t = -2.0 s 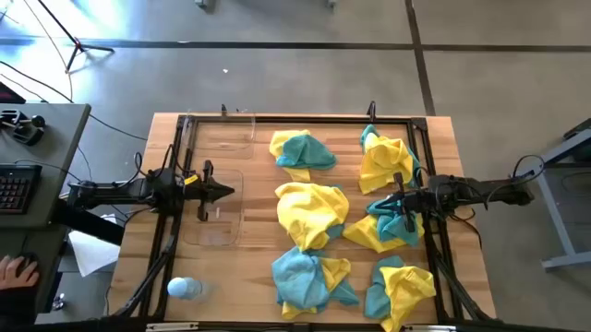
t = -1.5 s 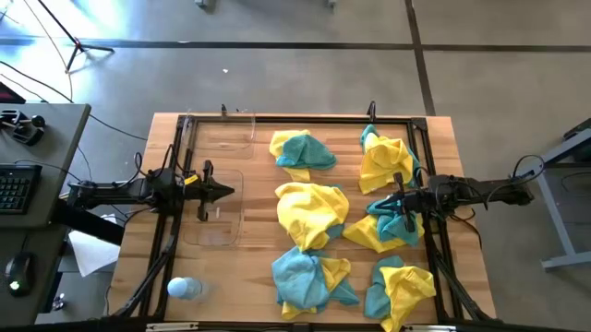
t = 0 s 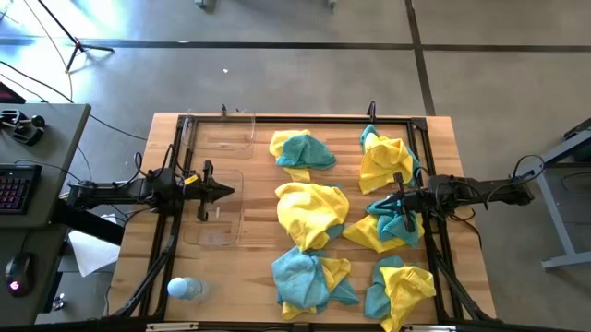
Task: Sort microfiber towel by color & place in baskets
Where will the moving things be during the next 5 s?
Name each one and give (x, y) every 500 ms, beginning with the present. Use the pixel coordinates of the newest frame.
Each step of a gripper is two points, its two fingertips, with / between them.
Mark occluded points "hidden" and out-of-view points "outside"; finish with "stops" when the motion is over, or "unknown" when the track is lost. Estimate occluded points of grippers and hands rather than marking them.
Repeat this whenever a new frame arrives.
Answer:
robot's right gripper: (375, 208)/(375, 208) (375, 208)/(375, 208) (375, 208)/(375, 208) (375, 208)/(375, 208) (384, 170)/(384, 170) (394, 165)/(394, 165) (407, 197)/(408, 191) (403, 211)/(405, 196) (400, 214)/(401, 199) (399, 210)/(400, 203) (404, 199)/(404, 198)

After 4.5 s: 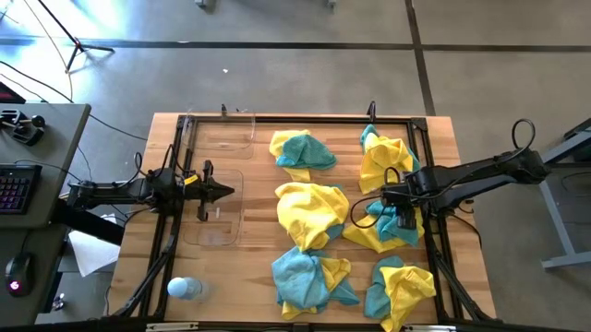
teal microfiber towel: (393, 219) (392, 215) (358, 201) (324, 188) (305, 187) (289, 190) (288, 185) (264, 175) (225, 194) (202, 206) (207, 210)
robot's left gripper: (235, 192)/(235, 192) (230, 186)/(230, 186) (222, 166)/(222, 166) (244, 160)/(244, 160) (276, 159)/(277, 169) (292, 175)/(293, 189) (292, 174)/(292, 178) (265, 163)/(265, 163) (222, 181)/(222, 181) (218, 202)/(219, 205) (219, 197)/(222, 206)
robot's right gripper: (399, 210)/(400, 203) (404, 199)/(404, 198) (389, 171)/(389, 171) (342, 172)/(342, 172) (300, 185)/(300, 185) (289, 177)/(289, 177) (290, 172)/(290, 170) (318, 172)/(321, 164) (328, 181)/(332, 174) stops

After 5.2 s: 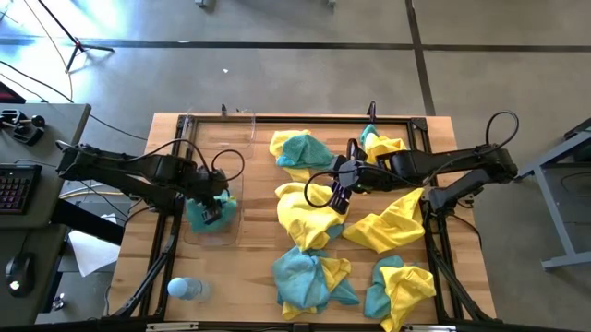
robot's left gripper: (219, 196)/(222, 207) (215, 197)/(218, 209) (208, 204)/(209, 214) (208, 209)/(209, 217) (207, 210)/(207, 218) (210, 202)/(211, 210) (216, 190)/(217, 198) (216, 179)/(216, 188) (223, 172)/(225, 181) (233, 168)/(237, 176) (232, 170)/(235, 178)
robot's right gripper: (327, 184)/(330, 176) (327, 183)/(330, 176) (327, 183)/(330, 176) (326, 183)/(330, 176) (326, 182)/(330, 175) (326, 182)/(330, 175) (343, 185)/(349, 180) (367, 207)/(373, 204) (342, 188)/(344, 182) (321, 191)/(322, 184) (316, 201)/(318, 192)

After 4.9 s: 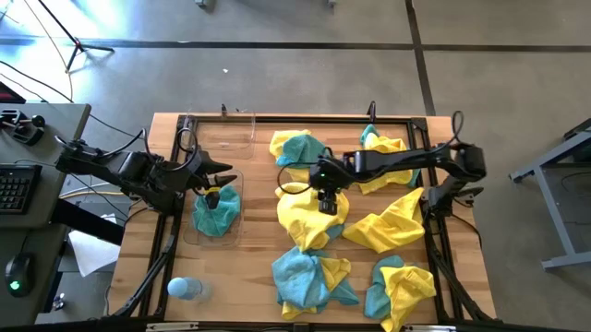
yellow microfiber towel: (309, 213) (308, 197) (307, 181) (302, 164) (282, 141) (263, 119) (246, 107) (241, 131) (255, 138) (295, 158) (326, 177)
robot's left gripper: (233, 168)/(236, 176) (222, 172)/(224, 181) (203, 163)/(204, 172) (204, 162)/(205, 171) (202, 155)/(204, 164) (201, 150)/(203, 158) (200, 149)/(203, 157) (200, 149)/(203, 157) (209, 152)/(212, 161) (223, 159)/(225, 168) (272, 151)/(274, 161)
robot's right gripper: (316, 200)/(317, 192) (313, 202)/(319, 190) (315, 180)/(316, 180) (294, 122)/(294, 122) (241, 75)/(241, 75) (241, 79)/(241, 79) (241, 78)/(241, 78) (244, 110)/(244, 110) (263, 106)/(263, 106) (315, 141)/(315, 141) (336, 153)/(336, 153)

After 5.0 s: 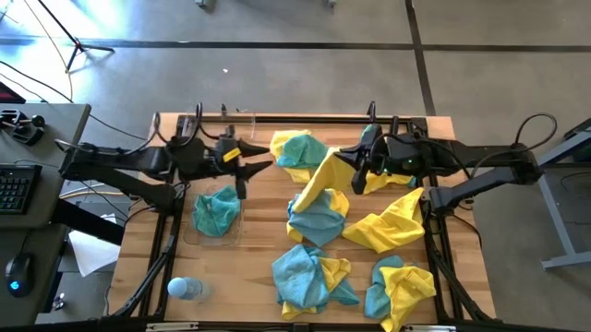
yellow microfiber towel: (326, 177) (325, 179) (311, 187) (309, 183) (300, 170) (291, 160) (263, 135) (241, 122) (229, 125) (223, 128) (223, 132)
robot's left gripper: (272, 151)/(274, 161) (285, 140)/(291, 152) (297, 149)/(302, 162) (299, 141)/(302, 155) (299, 135)/(299, 150) (298, 147)/(299, 156) (270, 119)/(270, 119) (235, 94)/(235, 94) (226, 116)/(226, 116) (225, 113)/(228, 118) (210, 119)/(216, 125)
robot's right gripper: (336, 153)/(336, 153) (328, 157)/(328, 157) (302, 167)/(302, 167) (300, 157)/(300, 157) (299, 140)/(299, 140) (299, 135)/(299, 134) (304, 143)/(309, 133) (310, 151)/(315, 142) (313, 154)/(319, 146) stops

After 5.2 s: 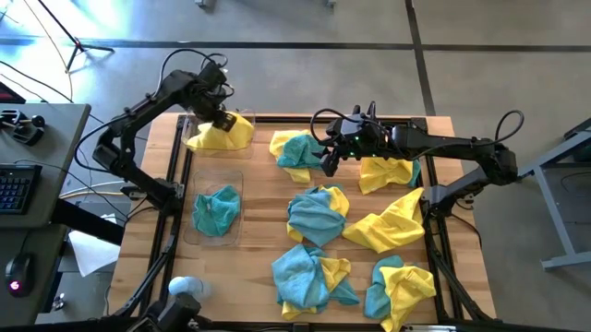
robot's left gripper: (216, 124)/(222, 127) (221, 132)/(228, 133) (222, 131)/(229, 132) (222, 142)/(229, 143) (224, 142)/(231, 142) (227, 132)/(236, 133) (228, 132)/(238, 133) (221, 114)/(232, 115) (223, 134)/(234, 135) (224, 140)/(234, 142) (221, 126)/(231, 127)

